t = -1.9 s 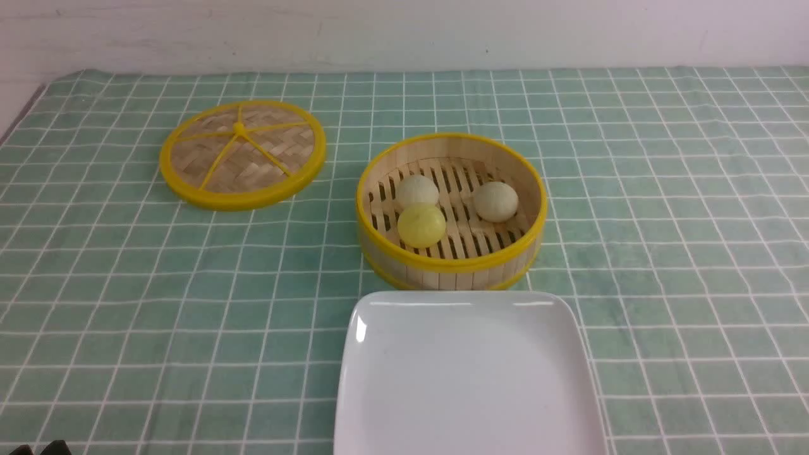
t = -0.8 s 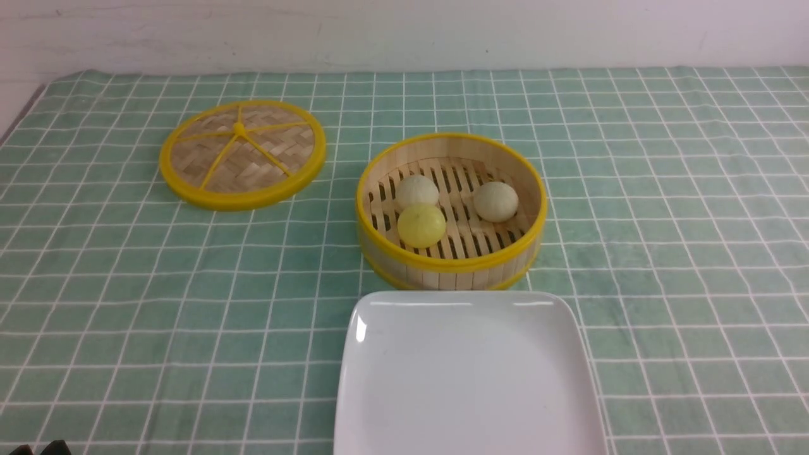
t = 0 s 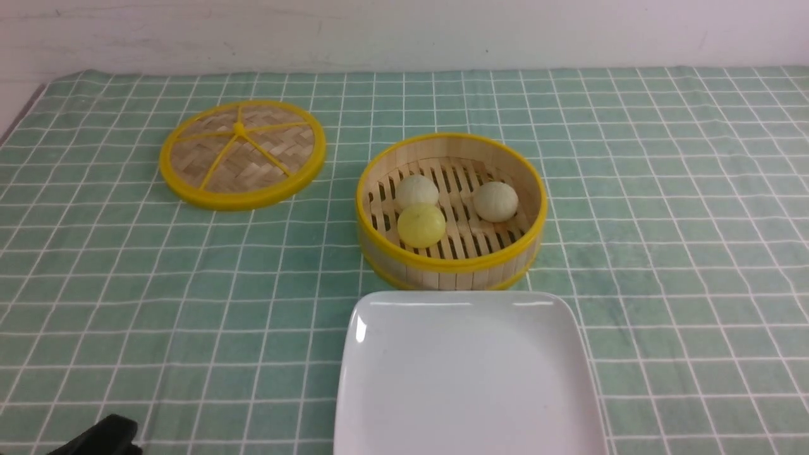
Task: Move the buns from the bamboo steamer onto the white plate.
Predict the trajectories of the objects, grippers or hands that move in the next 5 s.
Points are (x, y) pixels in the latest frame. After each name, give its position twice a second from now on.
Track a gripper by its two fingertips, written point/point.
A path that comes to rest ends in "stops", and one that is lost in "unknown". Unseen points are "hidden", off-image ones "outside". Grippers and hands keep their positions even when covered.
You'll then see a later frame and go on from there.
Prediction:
beige bun: (496, 201) (496, 201) (496, 201) (496, 201) (496, 201) (495, 202) (494, 224) (532, 326) (557, 383) (559, 392) (559, 392)
robot's left gripper: (127, 451)/(124, 428) (74, 395)/(72, 377) (194, 410)/(194, 410) (219, 440)/(220, 440) (211, 443)/(214, 442) (194, 442)/(198, 441) (192, 440)/(198, 439) (192, 443)/(199, 441) (190, 444)/(199, 441) (190, 374)/(199, 372) (281, 192)/(281, 192)
robot's right gripper: outside outside (790, 396)/(791, 396) (532, 365)/(535, 363) (516, 224)/(535, 214) (491, 189)/(523, 174) (486, 193)/(489, 191) (545, 261)/(548, 259) (515, 367)/(552, 355) (738, 250)/(763, 238) outside

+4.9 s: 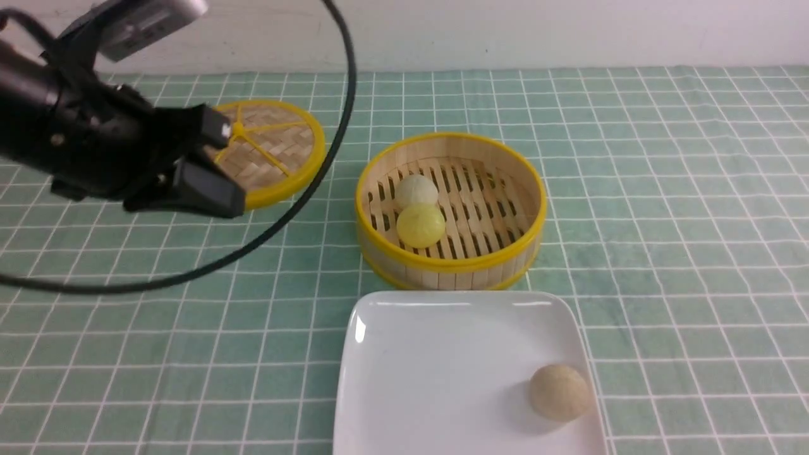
yellow bun: (421, 225) (421, 225) (421, 228) (417, 164) (386, 226) (406, 327) (427, 381) stops
white bun: (417, 195) (417, 195) hidden (417, 195) hidden (417, 195) hidden hidden (417, 195) (414, 193) (409, 164)
robot's left gripper: (237, 214)/(238, 213) (396, 196)/(408, 196) (401, 221)/(440, 227) (415, 192)/(417, 193) (352, 134)/(355, 135) (402, 339)/(408, 339) (416, 342)/(453, 348) (415, 245)/(420, 246) (407, 177)/(411, 177) (398, 179)/(432, 178) (411, 165)/(414, 165)

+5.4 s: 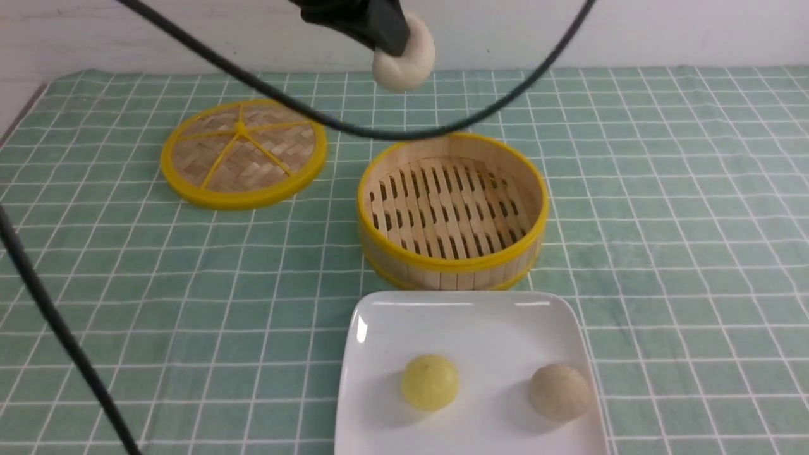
white bun: (403, 54) (448, 233) (475, 341) stops
robot's left gripper: (399, 50)/(402, 50) (470, 322)/(474, 323) (469, 325)/(497, 335) (471, 256)/(516, 269) (470, 247)/(517, 260) (488, 252)/(497, 254) (482, 264)/(482, 264) (476, 266)/(477, 266) (294, 221)/(295, 222) (112, 393)/(113, 393) (142, 360)/(144, 361)

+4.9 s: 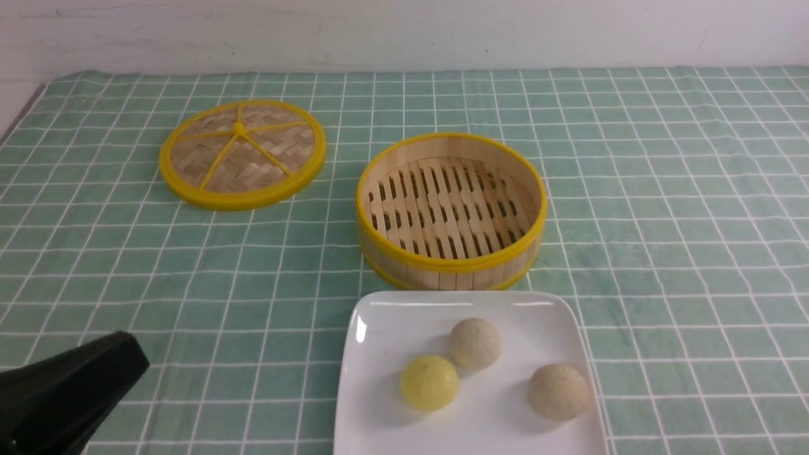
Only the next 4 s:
robot's left gripper: (128, 344)/(129, 345) (144, 401)/(148, 402) (30, 433)/(36, 432) outside outside stops

